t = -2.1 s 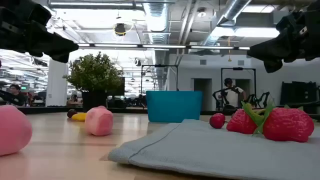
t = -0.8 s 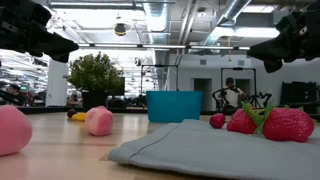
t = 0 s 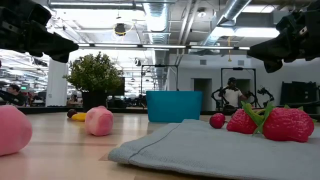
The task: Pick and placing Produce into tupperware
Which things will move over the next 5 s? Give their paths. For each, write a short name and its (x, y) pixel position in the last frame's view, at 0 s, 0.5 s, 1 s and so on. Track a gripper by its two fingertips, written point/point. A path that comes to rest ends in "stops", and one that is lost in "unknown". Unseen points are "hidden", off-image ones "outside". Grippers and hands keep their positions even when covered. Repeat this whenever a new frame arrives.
robot's left gripper: (77, 48)/(73, 46) (77, 48)/(73, 46) (80, 34)/(77, 29) (85, 35)/(83, 29) (86, 42)/(84, 37) (84, 51)/(83, 46) (82, 52)/(81, 47) stops
robot's right gripper: (250, 51)/(247, 54) (250, 50)/(247, 54) (246, 33)/(244, 39) (248, 37)/(245, 43) (236, 42)/(233, 49) (256, 60)/(250, 68) (292, 84)/(281, 92) (265, 96)/(259, 102) (270, 105)/(263, 110) (270, 113)/(265, 115) (266, 113)/(266, 113)

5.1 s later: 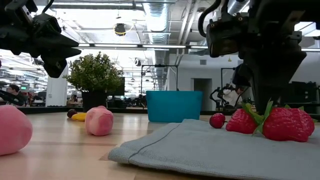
red strawberry: (242, 122) (202, 97) (158, 58) hidden (197, 5) (199, 7) (201, 9) (190, 22) (181, 48) (175, 69) hidden
robot's left gripper: (80, 52)/(78, 47) (80, 52)/(78, 47) (82, 44)/(79, 38) (84, 33)/(82, 27) (83, 34)/(81, 28) (83, 37)/(81, 31) (83, 43)/(81, 38) (83, 44)/(82, 39) (82, 52)/(80, 47) stops
robot's right gripper: (263, 113)/(263, 113) (221, 88)/(221, 88) (161, 20)/(161, 21) outside (208, 8)/(208, 8) (214, 6)/(214, 6) (212, 14)/(212, 15) (196, 29)/(197, 30) (191, 49)/(191, 49) (184, 67)/(183, 67) (181, 81)/(181, 82)

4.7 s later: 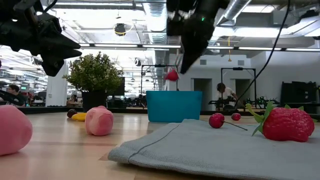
robot's left gripper: (81, 54)/(80, 48) (81, 54)/(80, 49) (81, 55)/(79, 50) (81, 49)/(79, 44) (81, 59)/(79, 56) (75, 67)/(74, 65) (71, 81)/(72, 79) (61, 102)/(61, 101) (67, 102)/(65, 102) (64, 103)/(60, 103) (78, 83)/(74, 82)
robot's right gripper: (183, 73)/(183, 74) (182, 87)/(182, 88) (167, 35)/(168, 40) outside/(200, 8) (221, 0)/(217, 11) outside outside outside outside outside outside

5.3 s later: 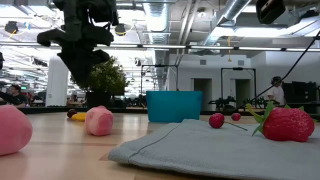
dark red cherry: (72, 114) (72, 114) (72, 114) (66, 114) (65, 113) (83, 98) (107, 76) hidden hidden hidden hidden
robot's left gripper: (85, 84)/(80, 83) (78, 98)/(69, 98) (77, 112)/(66, 113) (69, 114)/(58, 115) (64, 115)/(59, 115) (86, 107)/(84, 106) (119, 46)/(118, 43) outside outside outside outside
robot's right gripper: outside outside outside outside outside outside outside (260, 0)/(256, 8) (262, 36)/(260, 42) (266, 50)/(264, 57) (266, 47)/(264, 54)

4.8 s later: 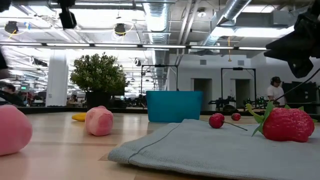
dark red cherry: hidden (89, 3) (94, 12) (107, 15) (142, 33) (163, 67) (166, 78) hidden hidden hidden hidden
robot's left gripper: outside (92, 7)/(91, 3) (97, 13)/(96, 9) (111, 17)/(111, 16) (144, 35)/(145, 35) (167, 73)/(168, 72) (167, 79)/(168, 77) (166, 81)/(169, 76) (181, 14)/(177, 1) outside outside
robot's right gripper: (266, 48)/(264, 54) (266, 45)/(264, 52) (266, 45)/(264, 52) (265, 45)/(264, 52) (265, 45)/(263, 52) (265, 45)/(264, 52) (265, 45)/(264, 52) (265, 45)/(264, 52) (266, 15)/(262, 23) (253, 12)/(252, 19) (245, 36)/(245, 41)

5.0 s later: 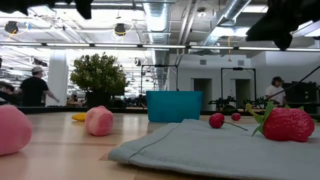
red cherry: (236, 117) (236, 117) (236, 117) (235, 116) (234, 115) (233, 114) (216, 51) (211, 17) hidden hidden hidden
robot's left gripper: outside (99, 10)/outside (96, 20)/(89, 9) (95, 22)/(88, 11) (95, 21)/(87, 11) (95, 22)/(88, 11) (96, 23)/(89, 12) (96, 23)/(90, 12) (96, 21)/(90, 10) (97, 25)/(92, 14) (97, 25)/(92, 14)
robot's right gripper: (245, 36)/(245, 41) (243, 73)/(244, 75) (251, 100)/(252, 101) (248, 114)/(248, 114) (249, 121)/(249, 121) (244, 119)/(244, 119) (217, 69)/(217, 69) outside/(220, 0) outside outside outside

